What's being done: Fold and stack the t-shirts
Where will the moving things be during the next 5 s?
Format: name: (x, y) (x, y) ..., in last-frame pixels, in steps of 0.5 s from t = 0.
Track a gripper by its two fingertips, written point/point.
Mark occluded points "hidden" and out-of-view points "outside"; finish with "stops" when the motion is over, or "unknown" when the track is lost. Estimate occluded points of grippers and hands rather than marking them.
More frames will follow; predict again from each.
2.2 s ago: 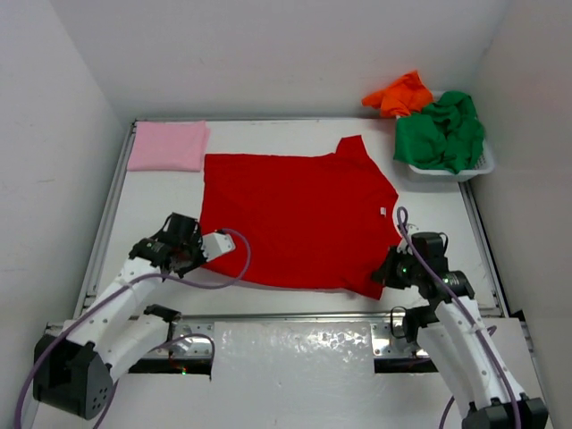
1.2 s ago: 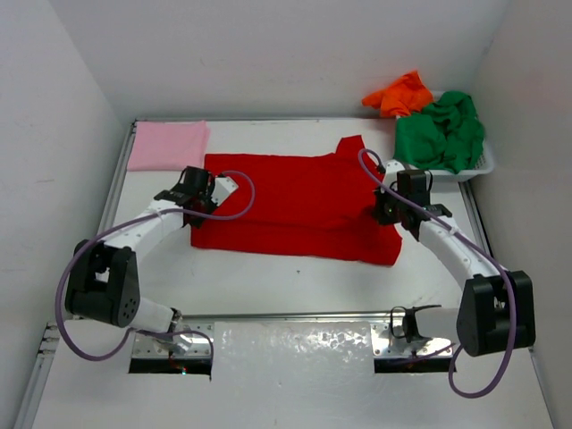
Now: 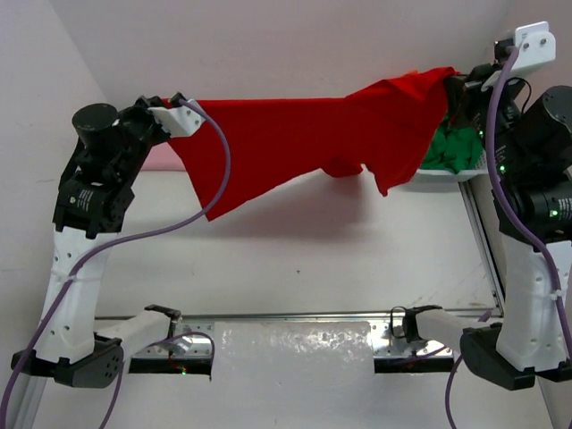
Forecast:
red t-shirt: (311, 139) (306, 138) (308, 91) (308, 62) (300, 128) (293, 193) (291, 200) (289, 199) (289, 193) stops
robot's left gripper: (146, 98)/(148, 101) (160, 91)/(162, 93) (174, 36)/(176, 37) (180, 30)/(182, 31) (190, 183)/(191, 184) (186, 259)/(186, 261) (179, 266)/(179, 268) (182, 243)/(183, 245) (183, 227)/(184, 229) (180, 224)/(185, 227) (154, 181)/(175, 191)
robot's right gripper: (451, 75)/(452, 75) (415, 57)/(415, 57) (399, 29)/(399, 29) (421, 20)/(421, 20) (377, 195)/(377, 195) (373, 255)/(374, 255) (375, 271)/(375, 271) (370, 238)/(370, 238) (362, 203)/(362, 203) (357, 190)/(360, 189) (371, 180)/(391, 182)

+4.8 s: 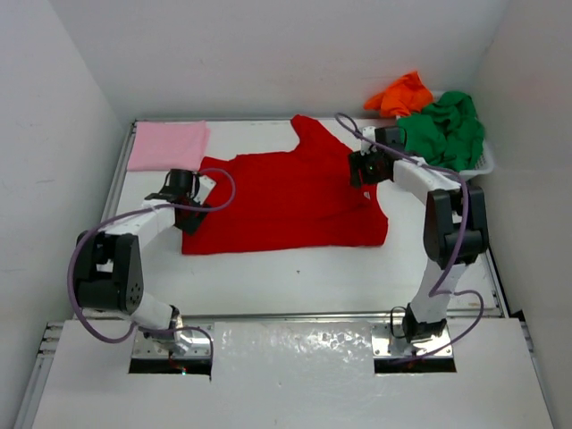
red t-shirt: (289, 191) (289, 191) (289, 191) (292, 203) (294, 216) (294, 223) stops
robot's left gripper: (167, 214)/(187, 227) (188, 218)/(202, 237) (186, 237)/(198, 259) (187, 251)/(188, 253) (177, 259)/(186, 277) (264, 144)/(270, 154) (356, 210)/(362, 221) (349, 224)/(355, 234) (352, 228)/(352, 229) (353, 218)/(353, 220) (331, 221)/(332, 223)
robot's right gripper: (353, 183)/(368, 178) (376, 216)/(397, 221) (372, 237)/(381, 241) (381, 253)/(381, 254) (378, 284)/(393, 292) (401, 232)/(402, 233) (380, 235)/(387, 239) (376, 239)/(385, 245) (378, 241)/(380, 242) (379, 238)/(379, 238) (366, 215)/(367, 215)

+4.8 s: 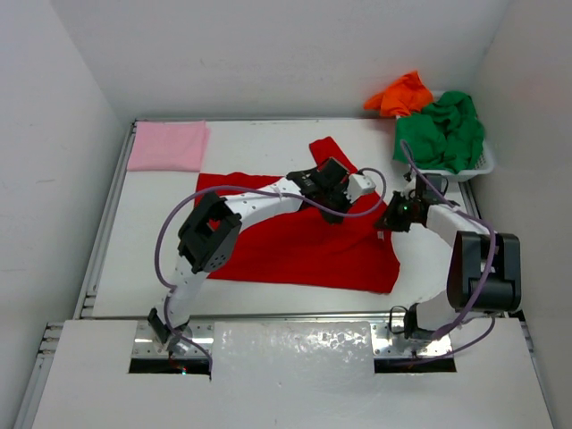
red t-shirt: (294, 225) (294, 225) (294, 224) (294, 223) (294, 223) (294, 223) (296, 228) (298, 233) stops
robot's left gripper: (342, 221)/(343, 222) (326, 210)/(327, 212) (317, 206)/(318, 208) (300, 200)/(322, 220) (253, 171)/(274, 196) (177, 265)/(181, 297) (177, 255)/(180, 274) (181, 272)/(182, 274) (176, 263)/(183, 288) (155, 186)/(172, 209) (186, 172)/(205, 177)
robot's right gripper: (375, 225)/(375, 225) (363, 209)/(363, 209) (359, 206)/(362, 206) (368, 199)/(380, 201) (384, 251)/(407, 260) (375, 282)/(394, 293) (378, 272)/(384, 277) (387, 284)/(388, 284) (383, 291)/(401, 303) (384, 183)/(408, 189) (346, 145)/(356, 146)

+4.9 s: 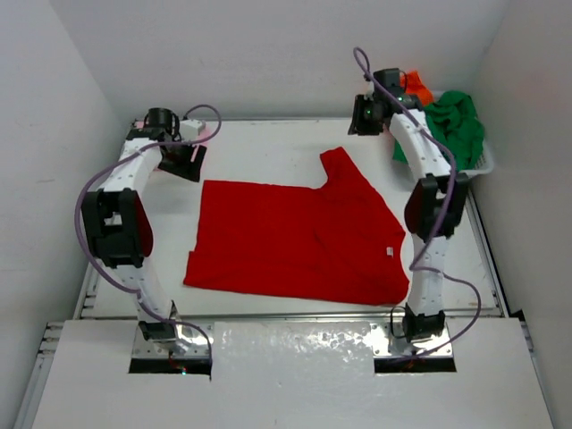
red t-shirt: (299, 236) (299, 236) (299, 236) (299, 237) (300, 238) (299, 249) (299, 255) stops
robot's left gripper: (182, 173)/(200, 179) (193, 184)/(213, 186) (200, 185)/(220, 186) (215, 183)/(220, 184) (211, 187)/(212, 187) (202, 202)/(204, 203) (202, 202)/(203, 203) (195, 232)/(200, 241) (193, 226)/(197, 242) (298, 200)/(301, 219) (352, 248)/(350, 266)
robot's right gripper: (352, 133)/(359, 133) (341, 151)/(355, 152) (336, 150)/(343, 150) (337, 152)/(338, 152) (348, 160)/(348, 160) (378, 200)/(378, 200) (397, 225)/(397, 225) (395, 247)/(396, 247) (394, 251)/(394, 251) (383, 257)/(383, 257) (377, 252)/(377, 253)

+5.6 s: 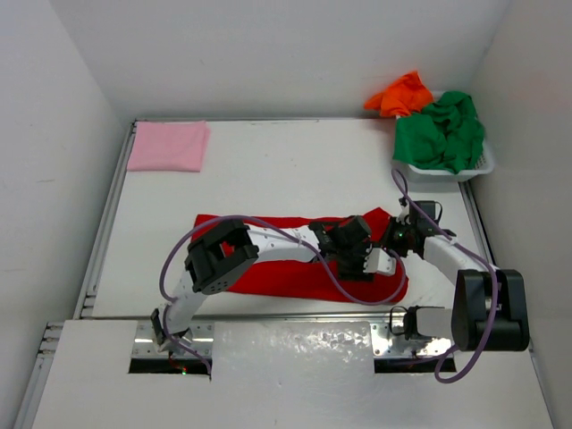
robot's left gripper: (361, 263)/(358, 280) (360, 265)/(360, 267) (365, 258)/(364, 264) (363, 262)/(362, 264) (349, 260)/(349, 262) (339, 269)/(338, 271) (334, 274)/(333, 276) (331, 275)/(330, 277) (330, 277)/(330, 279) (330, 278)/(330, 279) (324, 282)/(323, 283)
robot's right gripper: (373, 249)/(373, 249) (373, 248)/(374, 248) (374, 248)/(374, 248) (376, 248)/(376, 248) (377, 258)/(378, 258) (373, 275)/(375, 276) (373, 274)/(380, 277) (376, 255)/(381, 257) (381, 234)/(388, 236) (375, 217)/(381, 219) (383, 217)/(383, 217)

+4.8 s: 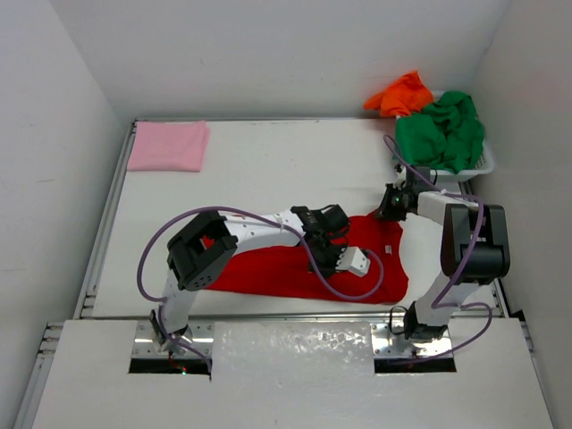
robot's left gripper: (329, 278)/(329, 280) (322, 284)/(321, 286) (337, 264)/(333, 279) (318, 217)/(321, 231) (314, 229)/(318, 242) (313, 228)/(317, 241) (306, 233)/(309, 245) stops
robot's right gripper: (376, 216)/(376, 216) (384, 216)/(385, 216) (382, 212)/(393, 215) (389, 238)/(396, 241) (373, 266)/(378, 269) (372, 270)/(373, 270) (382, 277)/(383, 277) (376, 265)/(382, 268) (367, 288)/(375, 292) (367, 285)/(372, 288) (375, 287)/(375, 287)

